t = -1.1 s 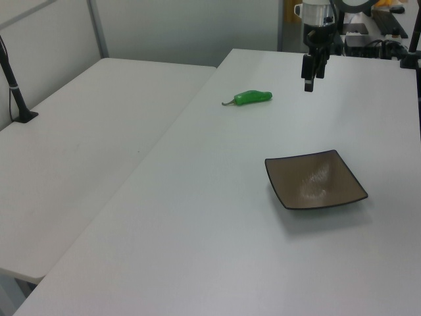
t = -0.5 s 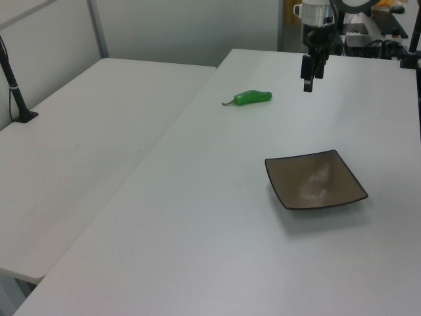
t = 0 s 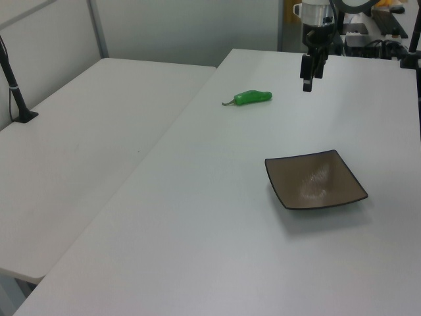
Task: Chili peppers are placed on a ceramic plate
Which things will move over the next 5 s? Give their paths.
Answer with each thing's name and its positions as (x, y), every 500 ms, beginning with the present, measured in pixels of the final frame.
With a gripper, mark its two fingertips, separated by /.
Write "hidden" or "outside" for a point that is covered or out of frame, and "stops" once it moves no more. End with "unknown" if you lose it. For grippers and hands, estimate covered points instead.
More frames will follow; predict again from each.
green chili pepper: (251, 97) (251, 97) (251, 97) (251, 97) (251, 97) (251, 97) (251, 97) (251, 97) (248, 99) (246, 97) (242, 90)
gripper: (318, 78)/(308, 91) (310, 72)/(301, 87) (295, 64)/(291, 80) (277, 60)/(275, 80) (259, 61)/(256, 80) (253, 67)/(249, 86) (249, 76)/(244, 93) (251, 89)/(246, 106) (248, 95)/(246, 104) (247, 95)/(245, 103) (242, 86)/(239, 94)

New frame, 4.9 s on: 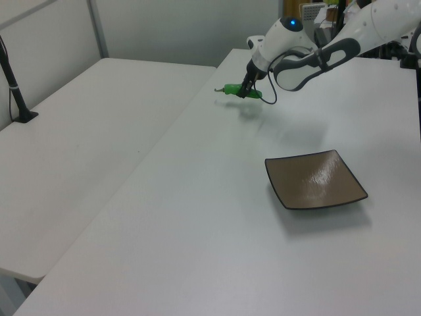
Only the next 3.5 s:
green chili pepper: (241, 91) (244, 89) (258, 100) (272, 112) (286, 141) (299, 173) (305, 179) (305, 180)
gripper: (243, 88)/(239, 96) (245, 87)/(242, 94) (259, 99)/(256, 104) (270, 113)/(268, 118) (283, 132)/(281, 138) (288, 138)/(286, 149) (293, 134)/(290, 146) (316, 105)/(315, 122)

